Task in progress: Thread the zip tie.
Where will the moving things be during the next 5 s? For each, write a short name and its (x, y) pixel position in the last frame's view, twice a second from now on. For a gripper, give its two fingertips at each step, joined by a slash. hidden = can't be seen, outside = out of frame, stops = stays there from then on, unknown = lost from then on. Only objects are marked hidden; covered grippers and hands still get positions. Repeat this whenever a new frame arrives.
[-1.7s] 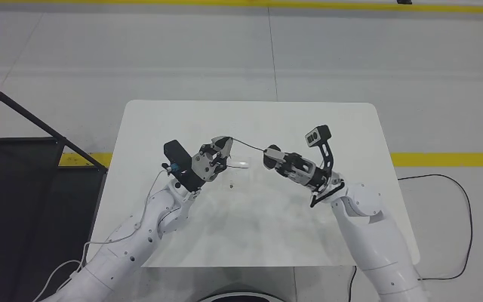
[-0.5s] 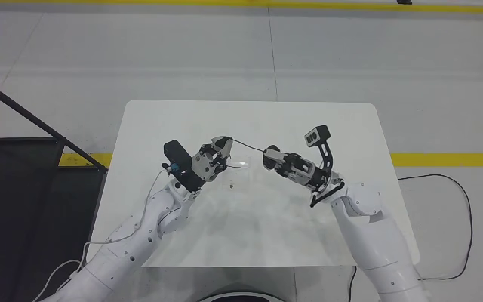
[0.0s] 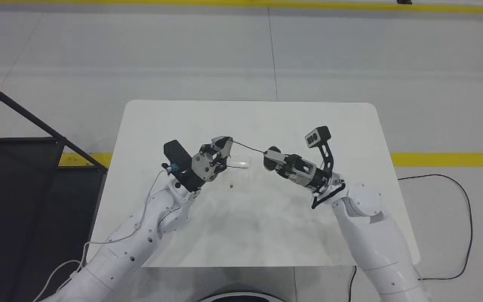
black zip tie: (249, 147) (248, 147) (249, 146) (248, 145) (245, 147) (243, 149) (243, 145) (244, 141) (244, 136) stops
robot's right gripper: (265, 152)/(265, 152) (264, 152)/(264, 152) (265, 151)/(264, 151) (264, 150)/(264, 151) (260, 152)/(260, 153) (257, 153)/(257, 153) (257, 146)/(257, 146) (254, 138)/(254, 138) (254, 134)/(254, 134) (256, 131)/(255, 131) (253, 129)/(253, 130)

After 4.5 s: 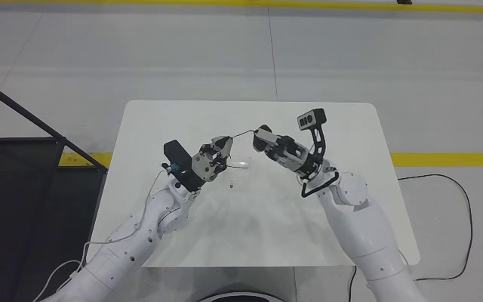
black zip tie: (244, 132) (242, 135) (239, 137) (238, 141) (239, 140) (241, 138) (244, 142) (247, 146) (252, 145) (255, 140) (254, 137)
black zip tie: (229, 147) (228, 146) (226, 145) (226, 144) (225, 143) (225, 143) (227, 145) (231, 149) (235, 153) (237, 156) (234, 152)
robot's left gripper: (231, 137)/(232, 137) (231, 137)/(231, 137) (228, 135)/(228, 135) (227, 133)/(227, 134) (226, 132)/(226, 132) (226, 131)/(227, 132) (229, 133)/(230, 133) (234, 137)/(235, 137) (239, 141)/(239, 142) (242, 145)/(242, 146) (240, 145)/(241, 146)
robot's right gripper: (256, 131)/(255, 131) (253, 129)/(253, 130) (246, 139)/(246, 139) (245, 145)/(245, 145) (246, 143)/(246, 143) (251, 140)/(251, 140) (258, 143)/(257, 143) (258, 143)/(257, 143) (261, 138)/(261, 138) (266, 134)/(266, 135) (266, 135)/(266, 136)

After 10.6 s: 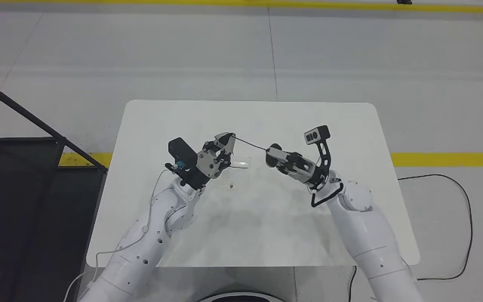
robot's left gripper: (234, 133)/(235, 133) (234, 133)/(235, 133) (234, 133)/(235, 133) (234, 133)/(235, 133) (234, 133)/(235, 133) (234, 133)/(235, 133) (234, 133)/(235, 133) (235, 134)/(235, 134) (238, 137)/(239, 137) (242, 140)/(242, 140) (238, 137)/(238, 137)
robot's right gripper: (267, 149)/(267, 149) (266, 150)/(266, 150) (266, 148)/(266, 148) (268, 147)/(268, 147) (268, 147)/(268, 147) (266, 147)/(265, 147) (260, 149)/(260, 150) (263, 145)/(263, 145) (264, 142)/(264, 142) (265, 141)/(265, 141) (253, 145)/(253, 145)

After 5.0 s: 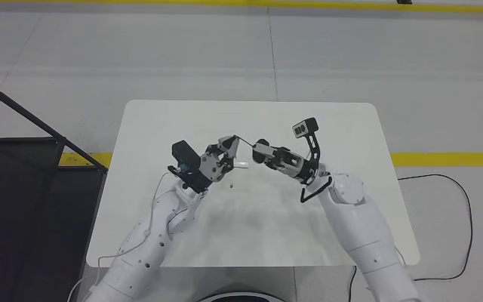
black zip tie: (247, 143) (248, 143) (249, 143) (250, 144) (249, 148) (247, 150) (245, 149) (242, 149) stops
robot's right gripper: (253, 145)/(253, 145) (250, 148)/(250, 148) (255, 142)/(255, 142) (263, 141)/(263, 141) (261, 142)/(261, 142) (255, 145)/(255, 145) (256, 146)/(256, 146) (257, 148)/(254, 150) (259, 148)/(251, 153) (248, 152)/(244, 154) (246, 154)/(245, 155)

